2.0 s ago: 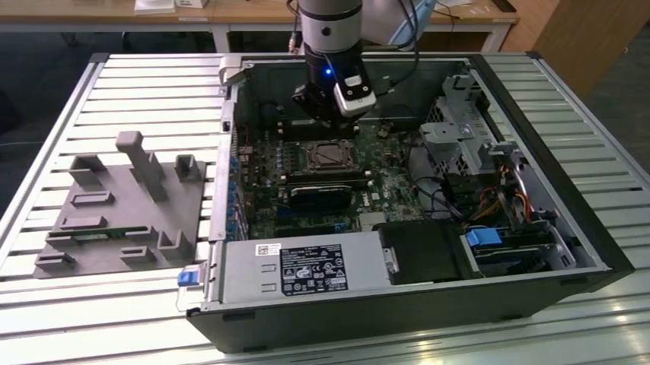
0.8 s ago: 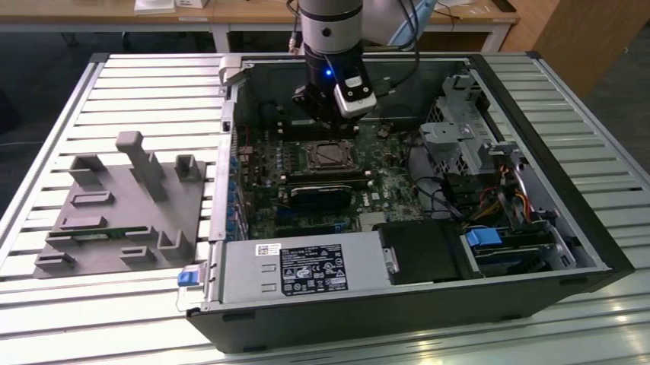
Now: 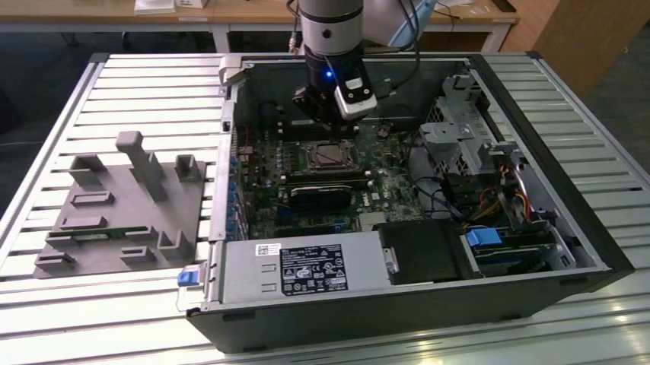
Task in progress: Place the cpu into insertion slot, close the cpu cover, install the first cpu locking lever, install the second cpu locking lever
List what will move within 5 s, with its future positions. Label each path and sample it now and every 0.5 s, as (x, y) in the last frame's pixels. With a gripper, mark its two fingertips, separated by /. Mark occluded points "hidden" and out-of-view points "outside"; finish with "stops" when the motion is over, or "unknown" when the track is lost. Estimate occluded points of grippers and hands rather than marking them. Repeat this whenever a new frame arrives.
gripper: (336, 144)/(336, 144) (337, 148)/(337, 147) (337, 151)/(337, 151) (336, 154)/(335, 154) (331, 157)/(331, 156) (331, 157)/(331, 157) (331, 158)/(330, 158) (329, 160)/(328, 160) (328, 162)/(327, 162) stops

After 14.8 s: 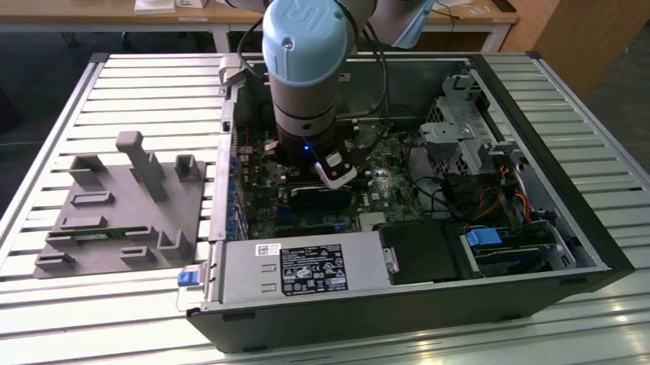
gripper: (306, 174)/(306, 174) (306, 174)/(306, 174) (306, 173)/(306, 173) (306, 173)/(306, 173) (306, 170)/(306, 170) (306, 166)/(306, 166) (307, 161)/(306, 161) (309, 161)/(308, 161) (319, 160)/(318, 160) (328, 160)/(327, 160) (331, 160)/(331, 160)

